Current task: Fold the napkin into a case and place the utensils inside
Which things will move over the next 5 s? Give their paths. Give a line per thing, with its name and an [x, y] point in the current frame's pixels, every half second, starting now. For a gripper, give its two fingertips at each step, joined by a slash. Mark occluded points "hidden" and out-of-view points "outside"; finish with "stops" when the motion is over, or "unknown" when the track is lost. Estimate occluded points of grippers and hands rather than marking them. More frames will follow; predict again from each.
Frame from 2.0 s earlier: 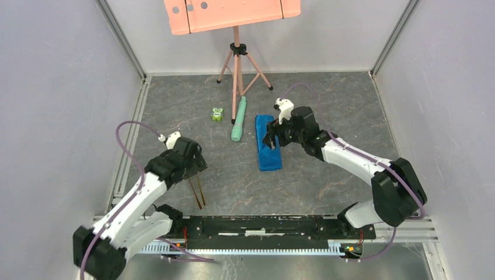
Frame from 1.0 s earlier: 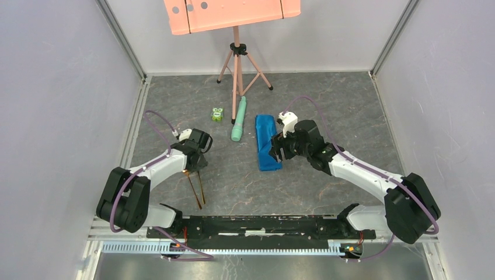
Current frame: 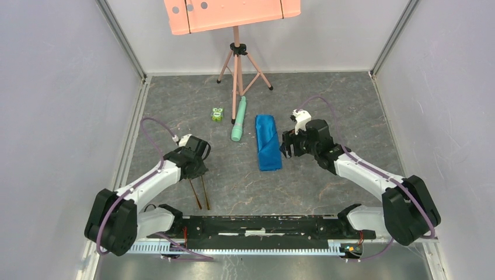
gold spoon: [204, 186] [228, 162] [253, 138] [264, 125] [265, 123] [265, 125] [264, 129] [263, 134] [263, 139] [263, 141] [263, 143]
robot's left gripper: [201, 172]/[201, 172] [223, 146]/[223, 146] [254, 121]/[254, 121] [264, 108]/[264, 108] [265, 106]/[265, 106] [264, 112]/[264, 112] [262, 122]/[262, 122] [263, 124]/[263, 124] [262, 130]/[262, 130] [261, 133]/[261, 133] [258, 134]/[263, 132]
robot's right gripper: [280, 148]/[294, 142] [277, 152]/[289, 148] [275, 159]/[285, 156] [275, 162]/[285, 158] [276, 162]/[285, 158] [275, 162]/[284, 159] [275, 162]/[282, 159] stops

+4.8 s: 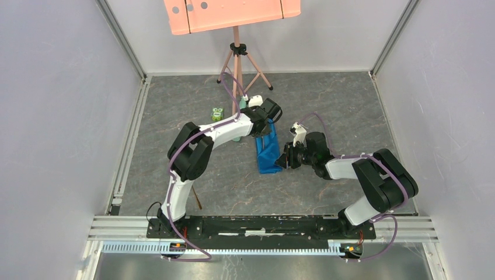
copper fork: [193, 188] [193, 188] [193, 188] [194, 187] [204, 178] [239, 153] [265, 131] [268, 122] [266, 124] [267, 129] [268, 134]
robot's left gripper: [260, 133]/[263, 132] [239, 145]/[249, 143] [182, 174]/[195, 166] [188, 177]/[189, 177] [194, 165]/[194, 165] [239, 138]/[239, 138] [265, 114]/[265, 114] [267, 106]/[267, 106] [266, 109]/[266, 109] [268, 119]/[268, 119] [270, 127]/[270, 127]

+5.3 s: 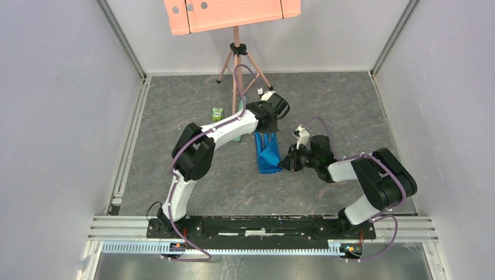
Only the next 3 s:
robot's left gripper: [270, 131]/[270, 131] [270, 133]/[270, 133] [268, 138]/[268, 138] [266, 138]/[269, 138] [252, 143]/[259, 143] [189, 126]/[204, 135] [161, 129]/[179, 139]
robot's right gripper: [278, 164]/[279, 164] [278, 164]/[279, 164] [278, 165]/[278, 165] [277, 165]/[279, 164] [288, 157]/[300, 153] [311, 134]/[332, 123] [332, 130]/[357, 120]

